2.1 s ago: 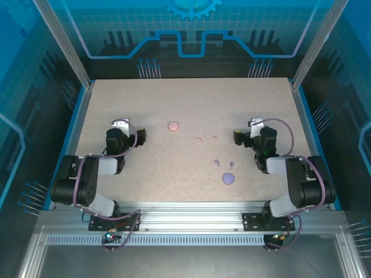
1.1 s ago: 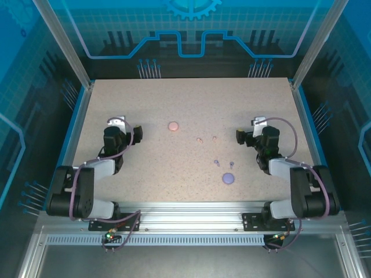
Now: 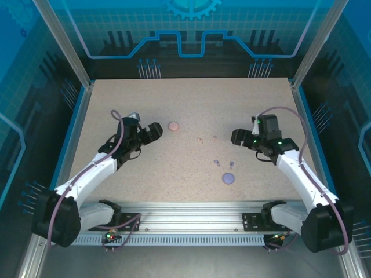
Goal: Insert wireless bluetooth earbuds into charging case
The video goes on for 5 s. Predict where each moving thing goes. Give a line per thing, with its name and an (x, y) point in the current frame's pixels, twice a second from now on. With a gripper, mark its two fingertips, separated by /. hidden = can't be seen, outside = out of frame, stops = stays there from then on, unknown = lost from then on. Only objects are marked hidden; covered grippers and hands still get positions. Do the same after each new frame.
purple round charging case: (228, 178) (228, 178) (228, 178) (228, 178) (228, 178) (228, 178) (216, 166) (201, 148) (193, 140) (189, 138) (187, 137)
robot's left gripper: (140, 135)/(158, 128) (157, 144)/(173, 137) (163, 142)/(179, 135) (164, 142)/(181, 135) (163, 143)/(180, 136) (163, 143)/(179, 137) (160, 146)/(177, 139) (162, 144)/(176, 135) (167, 146)/(179, 138) (177, 144)/(186, 139) (180, 140)/(186, 137)
robot's right gripper: (235, 136)/(252, 141) (224, 169)/(242, 170) (220, 176)/(237, 175) (222, 178)/(237, 177) (222, 178)/(236, 178) (223, 178)/(232, 178) (212, 168)/(221, 168) (195, 144)/(203, 147) (191, 135)/(197, 141) (186, 132)/(190, 140) (183, 133)/(188, 141)

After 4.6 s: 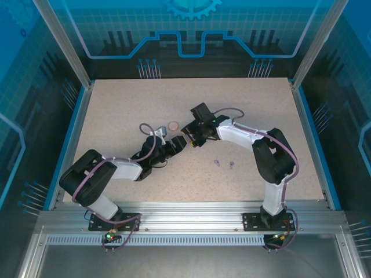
robot's left gripper: (178, 143)/(186, 138) (181, 140)/(186, 137) (182, 139)/(186, 137) (184, 138)/(186, 137) (184, 137)/(187, 135) (185, 137)/(187, 136) (185, 138)/(187, 137) (182, 138)/(183, 137) (186, 141)/(187, 141) stops
robot's right gripper: (184, 133)/(189, 141) (183, 133)/(188, 141) (183, 133)/(187, 141) (184, 132)/(189, 140) (184, 131)/(189, 139) (184, 131)/(189, 140) (201, 107)/(211, 122) (203, 143)/(216, 147) (194, 140)/(206, 142) (191, 137)/(202, 139) (196, 139)/(207, 142)

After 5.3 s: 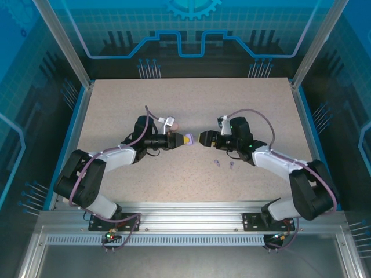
purple round charging case: (188, 140) (190, 138) (192, 138) (192, 138) (193, 137) (193, 136) (193, 136) (193, 135) (197, 134) (202, 132) (204, 132)
robot's left gripper: (187, 140)/(189, 139) (189, 138)/(191, 138) (191, 138)/(192, 138) (191, 138)/(192, 138) (192, 138)/(193, 138) (192, 136)/(193, 136) (192, 136)/(193, 136) (192, 136)/(194, 135) (191, 137)/(197, 135) (187, 113)/(198, 116) (192, 130)/(198, 132)
robot's right gripper: (199, 137)/(209, 140) (201, 138)/(208, 139) (199, 137)/(205, 139) (197, 137)/(203, 138) (197, 136)/(202, 138) (198, 137)/(202, 139) (197, 137)/(200, 138) (197, 137)/(197, 137) (199, 135)/(199, 135) (208, 130)/(209, 130) (209, 129)/(209, 129)

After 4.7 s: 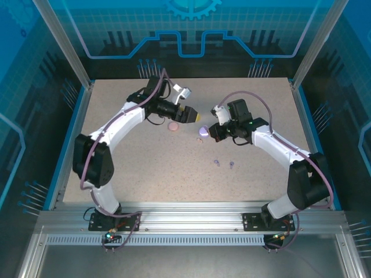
purple round charging case: (204, 131) (203, 132) (202, 132) (202, 132) (201, 132) (201, 132) (197, 130) (191, 129) (186, 125) (184, 114) (179, 105)
robot's left gripper: (190, 117)/(199, 120) (195, 133)/(201, 135) (198, 135)/(202, 136) (199, 135)/(202, 136) (200, 136)/(203, 137) (201, 137)/(203, 138) (200, 137)/(201, 137) (194, 134)/(195, 135) (187, 124)/(190, 126) (187, 115)/(189, 118) (180, 104)/(183, 106)
robot's right gripper: (210, 131)/(210, 131) (208, 130)/(208, 130) (207, 130)/(207, 130) (207, 130)/(207, 130) (206, 130)/(207, 130) (206, 130)/(207, 130) (212, 124)/(219, 122) (226, 132)/(237, 132) (220, 154)/(232, 154) (212, 154)/(224, 153) (212, 158)/(222, 157)

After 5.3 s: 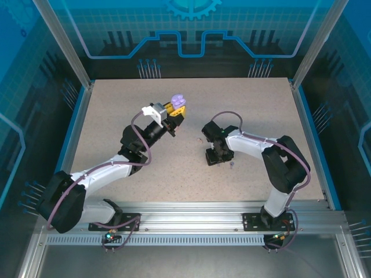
purple round charging case: (178, 102) (179, 102) (179, 102) (179, 102) (179, 103) (182, 104) (187, 106) (192, 108) (197, 109) stops
purple earbud: (217, 163) (217, 163) (217, 163) (217, 163) (217, 163) hidden hidden hidden (197, 111) stops
robot's left gripper: (179, 102)/(183, 105) (180, 102)/(183, 105) (180, 102)/(183, 105) (180, 102)/(183, 105) (180, 103)/(184, 105) (181, 103)/(185, 106) (192, 106)/(196, 110) (198, 108)/(201, 112) stops
robot's right gripper: (212, 162)/(222, 160) (212, 161)/(220, 160) (212, 162)/(219, 160) (213, 162)/(219, 161) (214, 161)/(218, 160) (214, 144)/(217, 144) (217, 104)/(220, 104) (204, 103)/(206, 101) (199, 107)/(201, 106) stops

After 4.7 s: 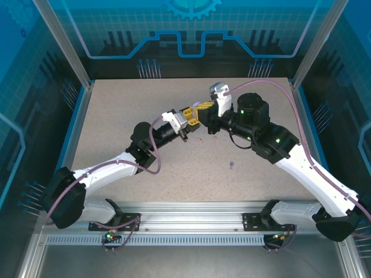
robot's right gripper: (197, 108)/(199, 107) (200, 106)/(202, 105) (200, 107)/(202, 106) (202, 106)/(202, 106) (200, 108)/(201, 107) (200, 109)/(201, 109) (196, 111)/(205, 106) (221, 106)/(235, 103) (233, 143)/(246, 149) (230, 153)/(242, 158) (230, 158)/(241, 162)

